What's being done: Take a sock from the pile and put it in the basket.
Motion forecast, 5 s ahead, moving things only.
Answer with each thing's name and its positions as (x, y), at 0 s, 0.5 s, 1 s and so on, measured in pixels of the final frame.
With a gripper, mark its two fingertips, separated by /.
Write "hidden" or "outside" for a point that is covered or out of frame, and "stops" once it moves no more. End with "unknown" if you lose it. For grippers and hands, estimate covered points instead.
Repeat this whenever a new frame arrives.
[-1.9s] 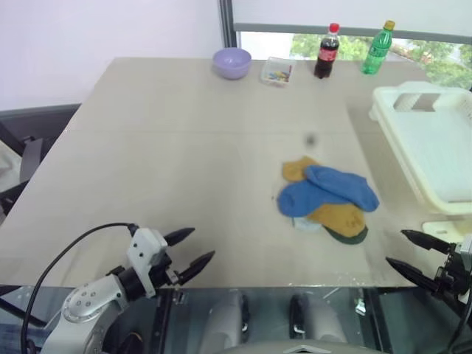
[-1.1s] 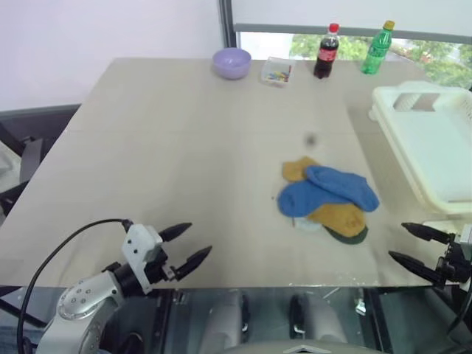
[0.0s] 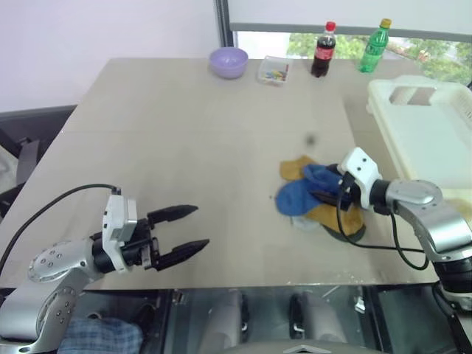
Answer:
blue sock: (339, 185) (340, 184) (277, 190) (230, 204) (230, 204) (228, 208) (228, 224) (228, 240) (218, 239) stops
left gripper: (198, 208)/(209, 240) (199, 210)/(212, 243) (198, 206)/(209, 238) (186, 210)/(200, 239) (186, 207)/(199, 235) (183, 200)/(197, 229) (178, 200)/(191, 228) (172, 199)/(186, 226) (174, 198)/(188, 226) (178, 196)/(191, 225) (179, 198)/(192, 226)
right gripper: (324, 167)/(311, 193) (321, 177)/(319, 181) (255, 179)/(254, 183) (216, 188)/(212, 201) (270, 172)/(259, 196) (262, 188)/(252, 210) (263, 209)/(258, 223) (263, 229)/(263, 235) (258, 224)/(255, 240) (290, 197)/(285, 214) (291, 193)/(289, 197)

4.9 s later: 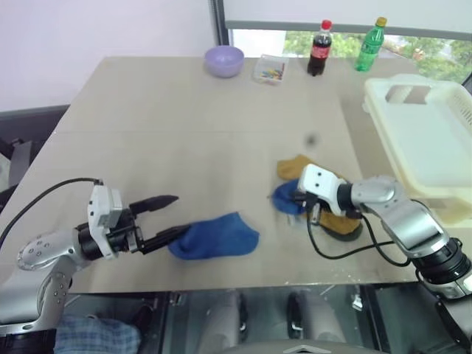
blue sock: (309, 194) (299, 193) (225, 182) (223, 182) (220, 182) (219, 181) (219, 181) (219, 181) (219, 179) (221, 178) (224, 182)
left gripper: (178, 198)/(192, 226) (181, 198)/(193, 226) (183, 197)/(195, 225) (183, 188)/(197, 213) (182, 179)/(199, 201) (182, 174)/(200, 194) (184, 175)/(200, 196) (181, 176)/(200, 193) (178, 177)/(200, 188) (183, 183)/(194, 187) (187, 192)/(190, 194)
right gripper: (293, 194)/(291, 198) (282, 190)/(281, 194) (198, 175)/(197, 178) (225, 172)/(223, 176) (252, 170)/(250, 173) (265, 169)/(263, 173) (256, 176)/(255, 181) (253, 180)/(253, 184) (255, 180)/(254, 184) (256, 181)/(256, 185) (259, 180)/(259, 183)

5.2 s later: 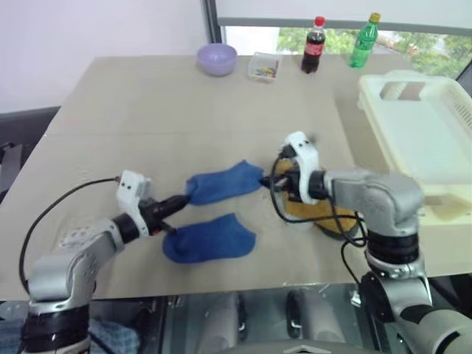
blue sock: (210, 240) (210, 240) (212, 239) (213, 239) (213, 239) (215, 237) (218, 237) (226, 232) (231, 226) (234, 223) (237, 222)
blue sock: (225, 184) (223, 226) (216, 231) (212, 232) (212, 232) (215, 234) (218, 234) (226, 230) (230, 224) (233, 221) (236, 220)
left gripper: (187, 196)/(190, 198) (183, 232)/(186, 235) (176, 234)/(179, 237) (173, 239)/(176, 241) (171, 236)/(174, 238) (175, 247)/(178, 250) (180, 250)/(183, 252) (186, 245)/(191, 247) (174, 231)/(185, 235) (174, 218)/(185, 219) (220, 225)/(223, 228)
right gripper: (261, 179)/(260, 182) (265, 229)/(265, 232) (255, 233)/(254, 238) (250, 232)/(248, 237) (253, 233)/(251, 237) (263, 229)/(258, 238) (241, 194)/(236, 211) (225, 215)/(222, 234) (236, 212)/(233, 230) (242, 211)/(239, 227) (239, 211)/(237, 227)

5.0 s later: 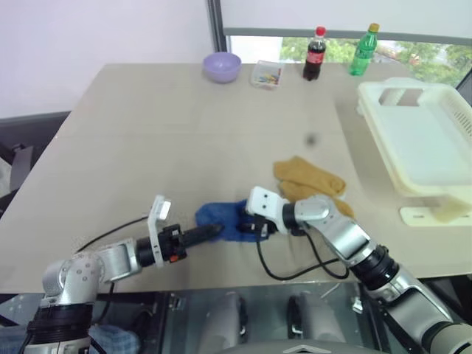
blue sock: (237, 222) (249, 214) (258, 215) (260, 215) (263, 215) (262, 215) (261, 214) (260, 215) (257, 216) (244, 218) (241, 198)
blue sock: (236, 220) (247, 210) (257, 210) (260, 211) (263, 212) (262, 212) (261, 212) (260, 213) (257, 215) (243, 216) (240, 196)
mustard yellow sock: (312, 175) (312, 175) (312, 175) (312, 175) (314, 175) (316, 173) (316, 173) (310, 173) (296, 177) stops
mustard yellow sock: (318, 205) (318, 205) (318, 205) (318, 205) (321, 205) (321, 205) (321, 205) (318, 205) (306, 207) stops
dark green sock: hidden hidden (329, 221) (329, 221) (329, 220) (328, 219) (328, 219) (327, 219) (319, 221) stops
light grey sock: (302, 210) (302, 210) (302, 210) (302, 210) (302, 210) (302, 210) (302, 210) (302, 210) (292, 214) stops
left gripper: (220, 225)/(223, 228) (221, 207)/(225, 210) (238, 190)/(240, 193) (252, 194)/(255, 198) (263, 199)/(265, 203) (260, 205)/(263, 209) (261, 209)/(263, 212) (257, 216)/(260, 224) (256, 215)/(258, 223) (230, 221)/(237, 237) (218, 210)/(229, 226)
right gripper: (239, 211)/(237, 227) (252, 210)/(249, 224) (260, 206)/(257, 221) (282, 198)/(270, 218) (286, 196)/(268, 217) (283, 190)/(264, 205) (278, 187)/(261, 204) (271, 195)/(260, 209) (263, 210)/(261, 215) (247, 212)/(246, 216) (245, 193)/(244, 196)

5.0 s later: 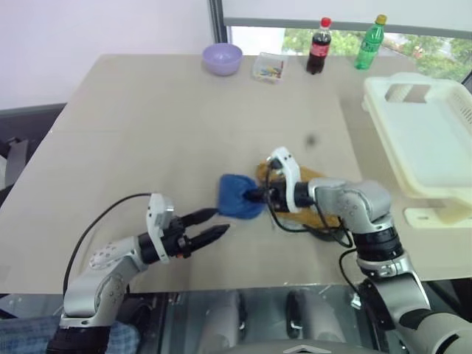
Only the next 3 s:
blue sock: (241, 198) (262, 195) (330, 163) (409, 135) (437, 147) (437, 151) (439, 152)
blue sock: (240, 196) (261, 194) (329, 162) (408, 134) (436, 145) (436, 149) (438, 150)
left gripper: (218, 210)/(229, 226) (217, 197)/(229, 216) (264, 161)/(275, 184) (286, 149)/(296, 174) (292, 151)/(302, 174) (286, 155)/(295, 178) (249, 183)/(262, 202)
right gripper: (245, 193)/(244, 196) (265, 192)/(264, 195) (335, 160)/(334, 163) (415, 134)/(414, 138) (446, 135)/(447, 139) outside (364, 161)/(353, 177)

